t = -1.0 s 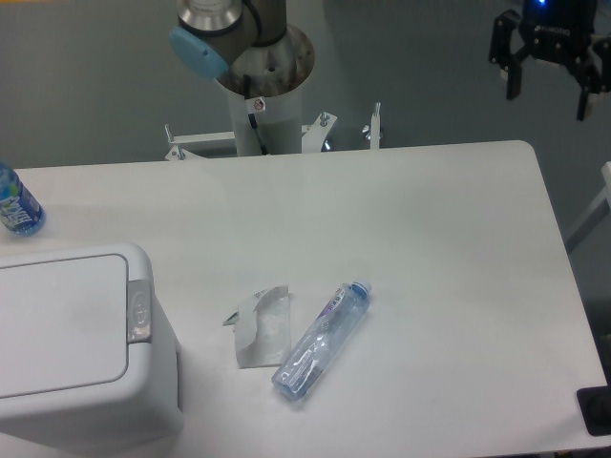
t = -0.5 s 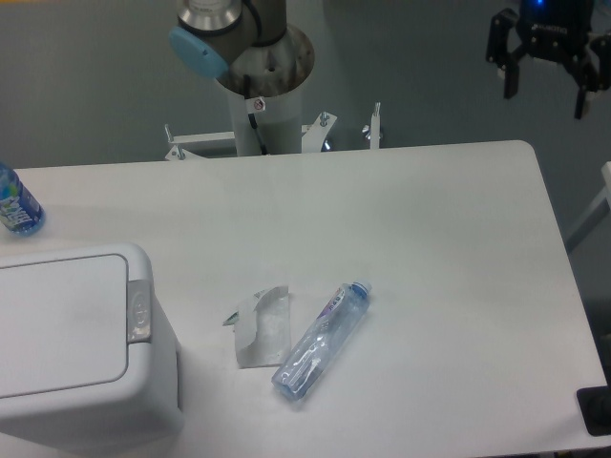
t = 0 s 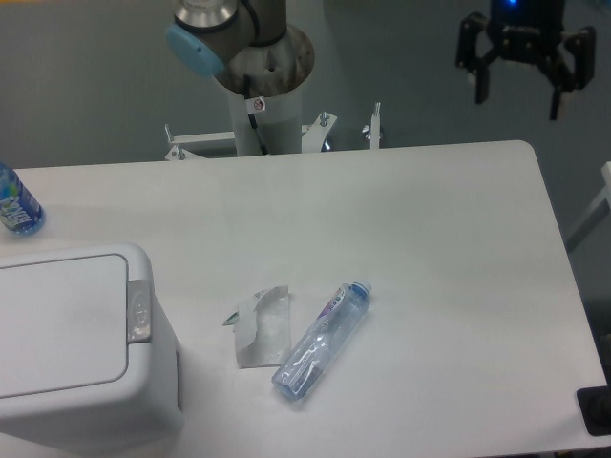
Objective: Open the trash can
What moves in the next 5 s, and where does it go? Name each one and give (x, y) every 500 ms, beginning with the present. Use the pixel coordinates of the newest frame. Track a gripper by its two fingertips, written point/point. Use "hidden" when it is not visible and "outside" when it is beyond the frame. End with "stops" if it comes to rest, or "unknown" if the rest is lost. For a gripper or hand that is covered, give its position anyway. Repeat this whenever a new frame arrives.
gripper: (557, 114)/(486, 101) (500, 137)/(427, 127) (421, 197)/(341, 195) (318, 268)/(238, 266) (250, 306)/(170, 304) (225, 312)/(146, 315) (220, 313)/(141, 315) (219, 315)/(141, 317) (220, 316)/(142, 319) (219, 316)/(139, 319) (300, 296)/(214, 305)

